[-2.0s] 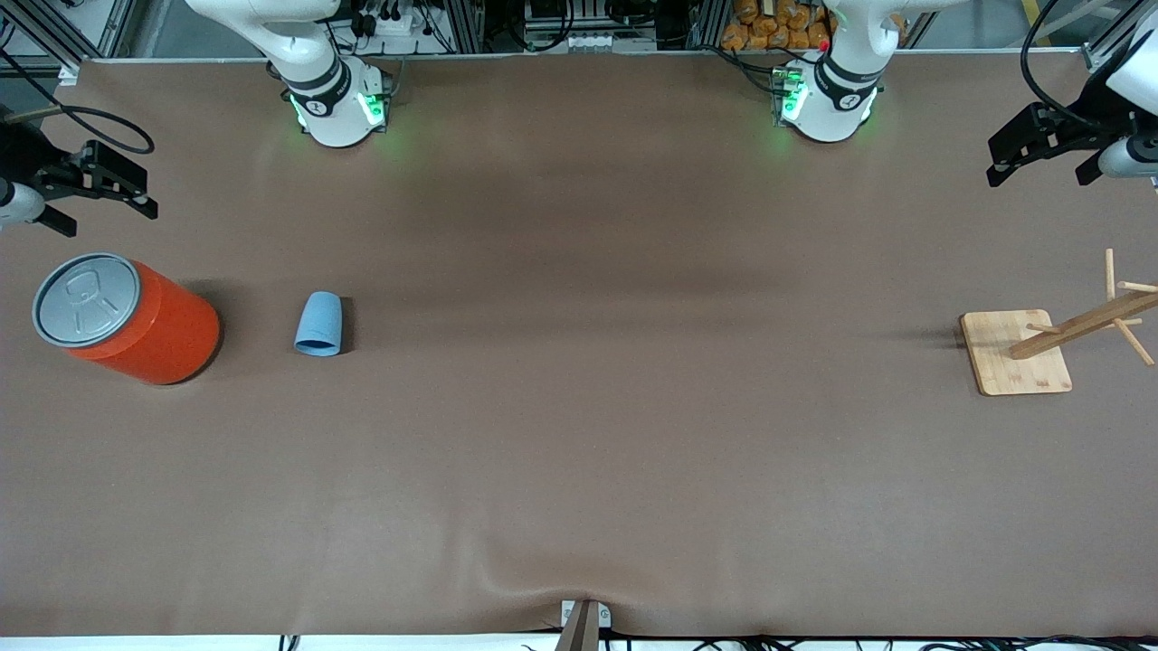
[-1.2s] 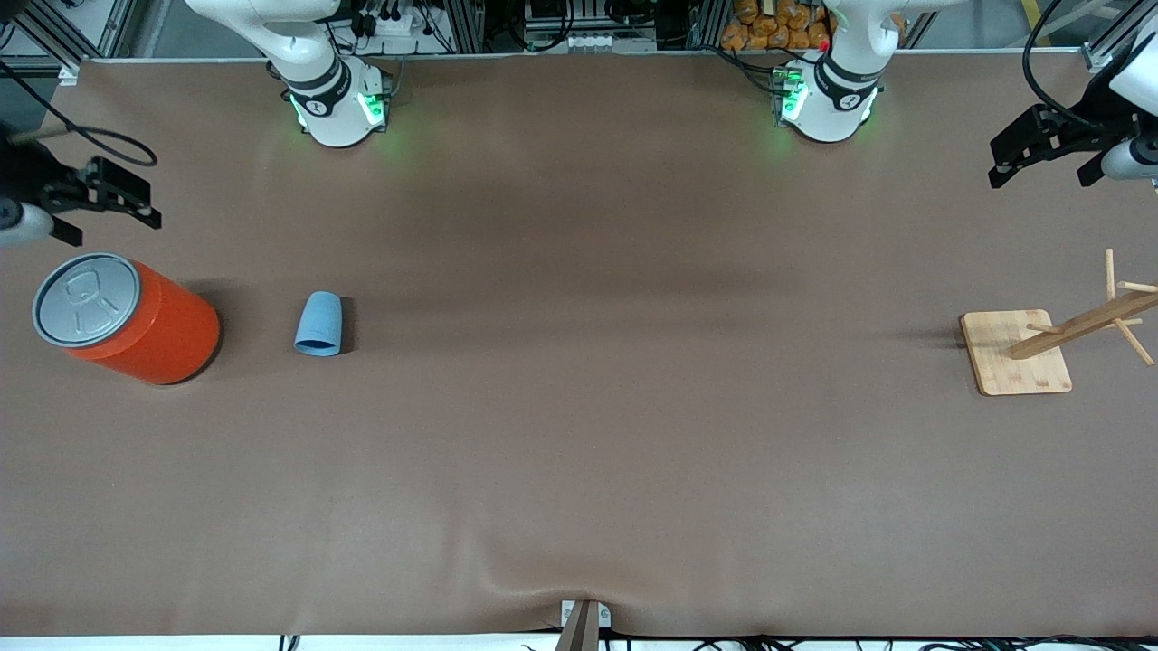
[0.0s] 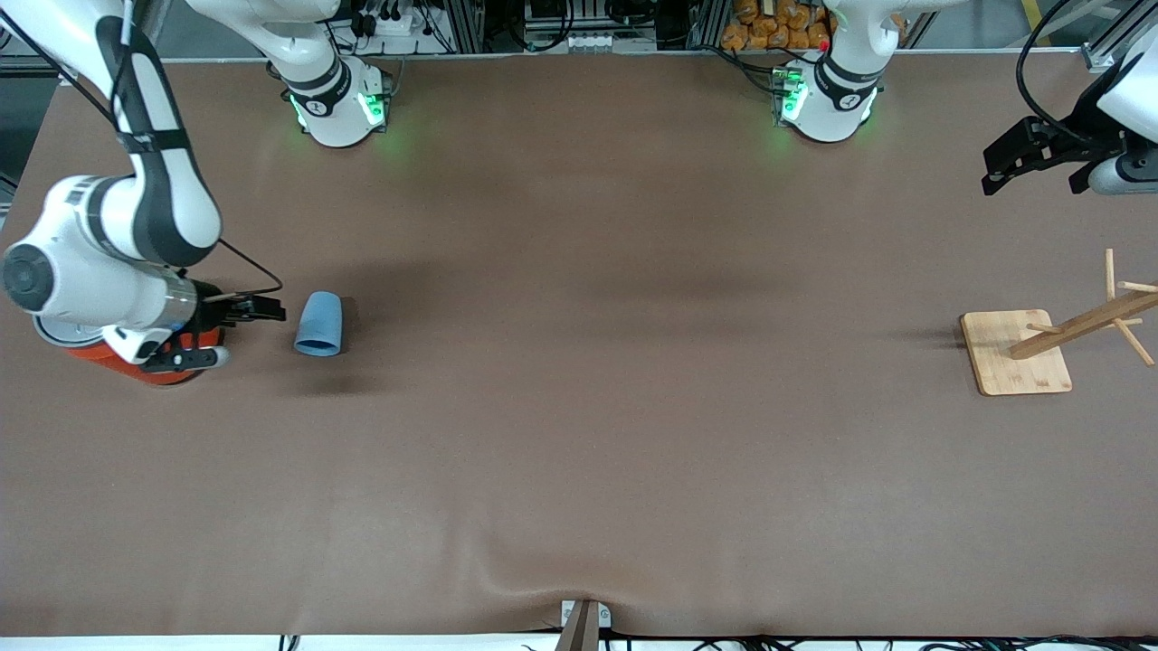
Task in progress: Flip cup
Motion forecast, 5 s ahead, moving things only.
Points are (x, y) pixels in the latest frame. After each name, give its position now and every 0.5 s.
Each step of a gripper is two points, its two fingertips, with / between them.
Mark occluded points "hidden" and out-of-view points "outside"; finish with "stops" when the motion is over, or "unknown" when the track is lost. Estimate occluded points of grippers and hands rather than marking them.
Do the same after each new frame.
blue cup: (320, 324) (320, 324) (320, 324) (329, 321) (343, 317) (488, 319) (588, 315) (608, 309) (619, 302) stops
robot's left gripper: (988, 189)/(1068, 187) (988, 190)/(1068, 187) (988, 190)/(1068, 188) (987, 190)/(1067, 188) (987, 191)/(1066, 188) (986, 192)/(1065, 190) (985, 195)/(1064, 193) (983, 198)/(1062, 196) (965, 206)/(1039, 206) (933, 212)/(1001, 215) (891, 230)/(952, 236)
robot's right gripper: (233, 321)/(280, 315) (272, 321)/(316, 315) (285, 330)/(328, 325) (303, 326)/(338, 321) (320, 324)/(357, 310) (448, 328)/(482, 295) (584, 338)/(596, 301) (623, 318)/(629, 284) stops

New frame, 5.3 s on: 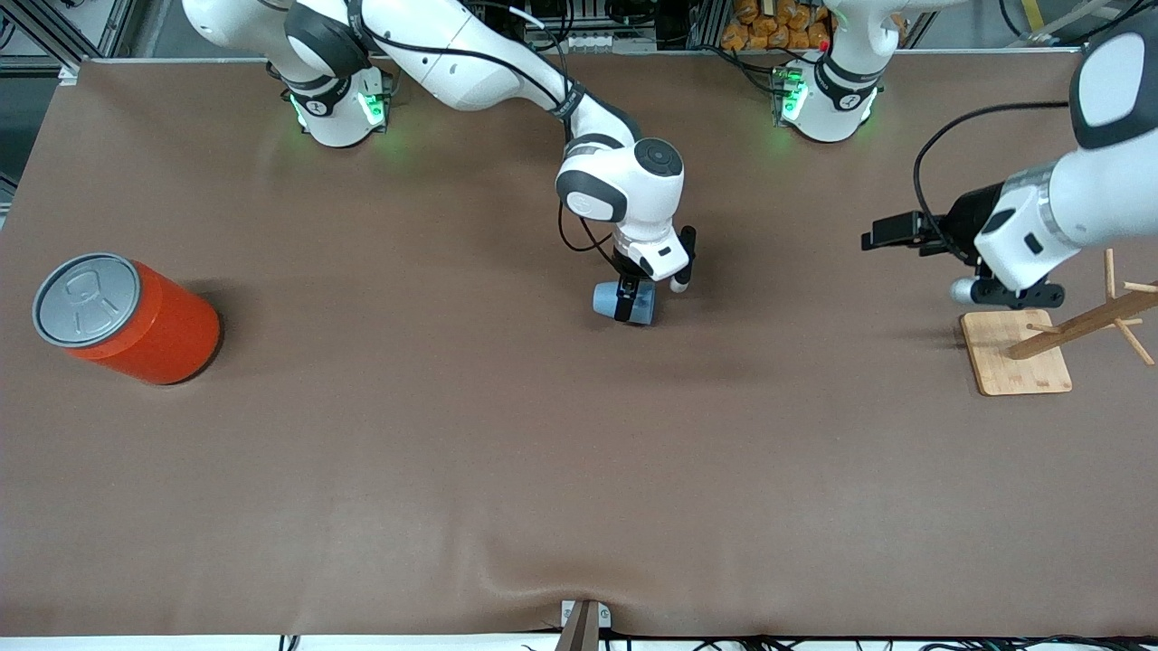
blue cup: (624, 300) (624, 300) (624, 300) (624, 300) (624, 300) (624, 300) (624, 300) (626, 302) (647, 312) (719, 327) (819, 344)
robot's left gripper: (866, 243)/(919, 248) (823, 271)/(861, 269) (770, 288)/(787, 282) (734, 299)/(743, 299) (690, 299)/(700, 306) (670, 299)/(679, 306) (644, 299)/(655, 304) (624, 301)/(631, 304) (636, 310)/(637, 311) (719, 322)/(722, 323) (809, 342)/(813, 342)
robot's right gripper: (620, 319)/(627, 282) (617, 320)/(624, 282) (621, 294)/(634, 254) (468, 330)/(512, 290) (222, 373)/(295, 345) (121, 321)/(200, 320) (107, 250)/(175, 262) (74, 245)/(147, 254) (49, 243)/(122, 254) (60, 236)/(134, 245) (63, 233)/(138, 240)

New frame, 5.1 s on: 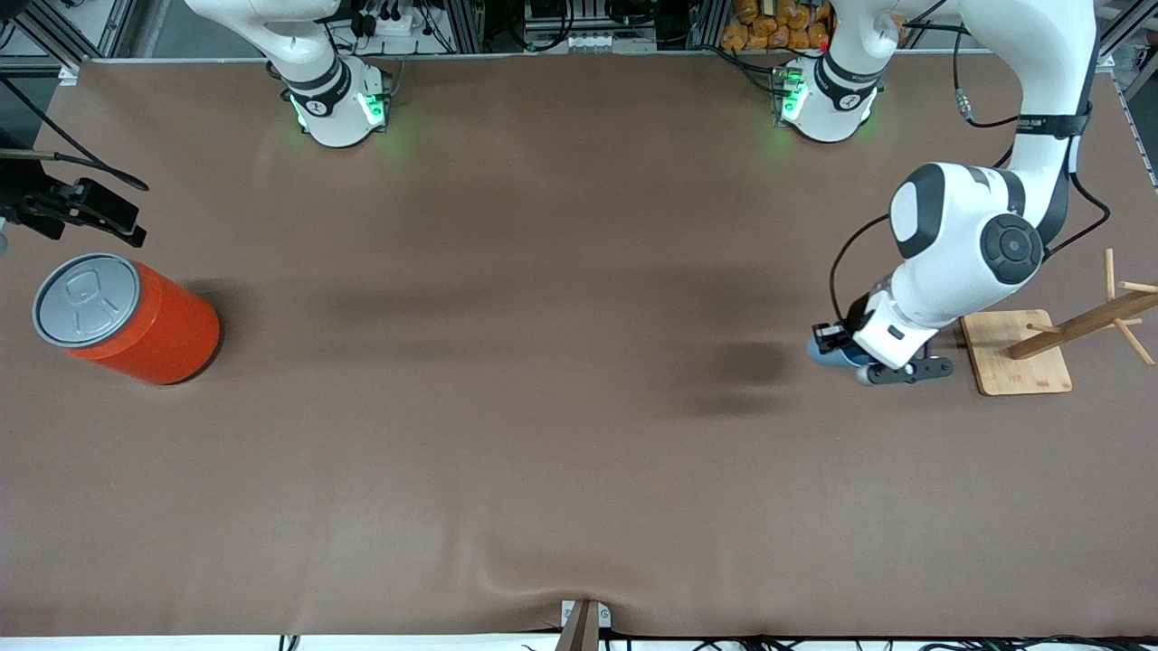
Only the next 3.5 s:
robot's left gripper: (822, 349)/(825, 349) (840, 373)/(844, 372) (826, 379)/(849, 374) (888, 361)/(941, 350) (954, 306)/(1021, 297) (956, 252)/(1028, 246) (965, 205)/(1040, 199) (980, 193)/(1057, 185)

